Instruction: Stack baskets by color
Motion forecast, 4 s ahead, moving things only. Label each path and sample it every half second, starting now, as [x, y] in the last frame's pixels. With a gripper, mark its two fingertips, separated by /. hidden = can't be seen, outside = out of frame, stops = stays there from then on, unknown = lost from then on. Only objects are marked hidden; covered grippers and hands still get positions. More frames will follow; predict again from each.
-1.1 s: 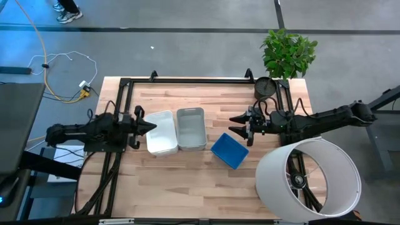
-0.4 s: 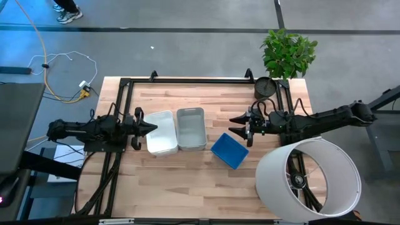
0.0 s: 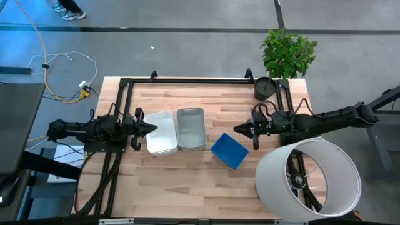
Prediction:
robot's right gripper: [233, 130]/[233, 128] [247, 137]/[247, 137] [252, 133]/[252, 133] [251, 128]/[251, 128] stops

